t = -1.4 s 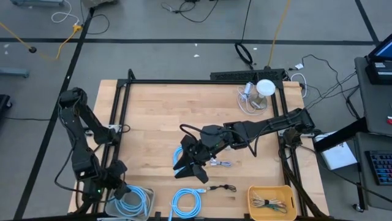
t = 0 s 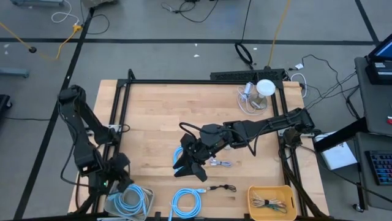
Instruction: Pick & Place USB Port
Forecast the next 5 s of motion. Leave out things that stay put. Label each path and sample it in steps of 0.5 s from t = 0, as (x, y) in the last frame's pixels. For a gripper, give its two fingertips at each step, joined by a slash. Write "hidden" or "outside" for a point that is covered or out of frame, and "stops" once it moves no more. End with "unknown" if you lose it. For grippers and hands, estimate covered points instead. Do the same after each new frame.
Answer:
coiled blue cable: (186, 159) (186, 159) (186, 159) (186, 159) (187, 159) (187, 159) (187, 159) (187, 160) (177, 166) (152, 181) (139, 194)
robot's left gripper: (129, 175)/(134, 183) (141, 148)/(144, 152) (171, 146)/(174, 151) (175, 149)/(181, 156) (180, 148)/(180, 149) (176, 147)/(178, 149) (174, 144)/(180, 151) (179, 150)/(182, 155) (175, 151)/(176, 152) (150, 151)/(150, 153) (135, 181)/(135, 182)
robot's right gripper: (175, 176)/(174, 169) (176, 176)/(176, 170) (179, 179)/(179, 172) (191, 178)/(190, 169) (196, 173)/(196, 164) (195, 176)/(194, 168) (197, 176)/(197, 167) (197, 175)/(197, 167) (197, 176)/(197, 167) (199, 176)/(199, 168) (197, 172)/(197, 164)

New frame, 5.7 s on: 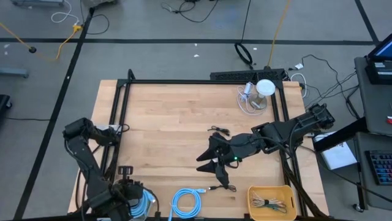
coiled blue cable: (136, 203) (135, 204) (134, 203) (133, 202) (132, 202) (130, 202) stops
black USB cable: (219, 130) (219, 130) (219, 130) (219, 130) (219, 130) (219, 130) (219, 130) (219, 130) (219, 130) (220, 131) (224, 140)
robot's left gripper: (131, 185)/(131, 186) (128, 191)/(128, 193) (131, 184)/(131, 185) (130, 187)/(130, 188) (130, 186)/(129, 194) (148, 179)/(149, 187) (162, 159)/(166, 165) (164, 158)/(168, 163) (166, 160)/(169, 165) stops
robot's right gripper: (196, 169)/(196, 161) (196, 169)/(196, 161) (194, 167)/(195, 159) (195, 167)/(195, 159) (194, 166)/(195, 158) (195, 165)/(195, 157) (218, 138)/(221, 131) (218, 135)/(222, 128) (219, 130)/(222, 124) (219, 133)/(221, 131) (220, 141)/(220, 140)

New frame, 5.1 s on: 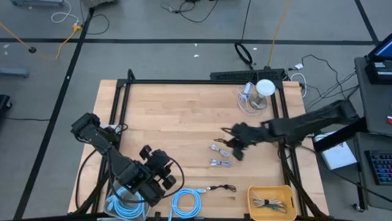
black USB cable: (225, 142) (257, 172) (269, 187) (269, 190) (269, 192) stops
white USB cable: (219, 150) (219, 150) (219, 150) (219, 150) (219, 150) (219, 150) (219, 150) (220, 152) (222, 155) (236, 164) (262, 186)
robot's left gripper: (169, 158)/(172, 162) (171, 153)/(174, 158) (170, 154)/(174, 159) (170, 154)/(173, 160) (170, 154)/(173, 159) (172, 152)/(175, 157) (179, 153)/(182, 158) (176, 158)/(179, 163) (176, 158)/(179, 163) (176, 158)/(179, 163) (175, 153)/(178, 158)
robot's right gripper: (225, 143)/(225, 143) (260, 174)/(260, 173) (274, 191)/(274, 191) (273, 194)/(274, 193) (274, 200)/(275, 194) (252, 180)/(254, 174) (222, 154)/(225, 147) (216, 158)/(220, 150) (220, 152)/(220, 151) (235, 165)/(235, 163) (274, 197)/(274, 195)

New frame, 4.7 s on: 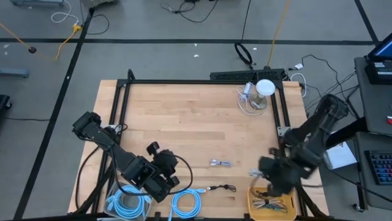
coiled blue cable: (186, 203) (186, 203) (186, 203) (186, 203) (186, 203) (186, 203) (186, 203) (186, 203) (188, 205) (188, 205) (168, 184)
white USB cable: (260, 174) (263, 194) (264, 203) stops
robot's left gripper: (175, 156)/(178, 161) (176, 152)/(179, 157) (176, 152)/(179, 158) (176, 153)/(178, 159) (176, 153)/(179, 159) (177, 180)/(179, 185) (177, 188)/(179, 192) (181, 186)/(182, 190) (182, 196)/(184, 202) (182, 193)/(182, 193) (163, 173)/(163, 173)
robot's right gripper: (260, 176)/(260, 174) (275, 209)/(275, 208) (276, 213)/(276, 211) (272, 214)/(273, 203) (233, 167)/(235, 158) (217, 172)/(218, 164) (216, 179)/(217, 171) (216, 183)/(216, 174) (216, 179)/(216, 170) (215, 176)/(216, 167) (215, 175)/(216, 165)

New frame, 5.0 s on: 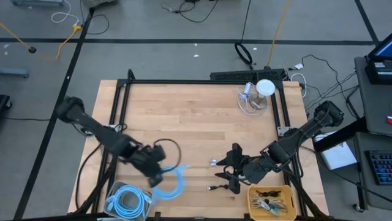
coiled blue cable: (168, 184) (151, 193) (133, 203) stops
robot's left gripper: (163, 173)/(163, 173) (127, 180)/(127, 180) (127, 194)/(127, 195) (122, 195)/(122, 196) (125, 204)/(125, 204) (124, 192)/(124, 192) (126, 191)/(126, 192) (125, 192)/(125, 193) (125, 191)/(126, 198) (126, 184)/(128, 193) (141, 177)/(144, 184)
robot's right gripper: (215, 175)/(216, 165) (215, 168)/(217, 159) (216, 162)/(219, 154) (213, 164)/(216, 157) (212, 165)/(215, 158) (211, 166)/(213, 158) (210, 166)/(213, 158) (210, 166)/(213, 158) (210, 166)/(212, 159) (209, 168)/(210, 160) (228, 163)/(230, 154)

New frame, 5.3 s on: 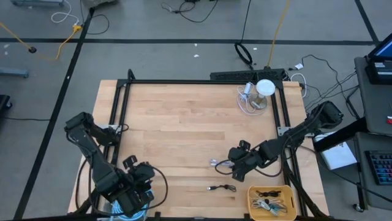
pale lilac USB cable: (221, 163) (224, 164) (228, 164) (239, 170) (261, 197) (264, 208) (262, 211) stops
black USB cable: (222, 188) (222, 188) (222, 188) (222, 188) (222, 188) (222, 188) (222, 188) (222, 188) (222, 188) (223, 180) (224, 171)
robot's left gripper: (148, 173)/(151, 180) (151, 172)/(155, 179) (151, 172)/(155, 180) (155, 168)/(159, 175) (163, 163)/(166, 170) (176, 165)/(178, 173) (207, 178)/(207, 186) (218, 179)/(219, 185) (223, 180)/(224, 187) (218, 184)/(219, 191) (215, 182)/(215, 182)
robot's right gripper: (229, 167)/(231, 158) (223, 168)/(224, 158) (221, 170)/(222, 164) (237, 169)/(238, 168) (268, 197)/(268, 196) (269, 212)/(270, 207) (266, 218)/(267, 208) (245, 181)/(247, 172) (248, 173)/(250, 164) stops

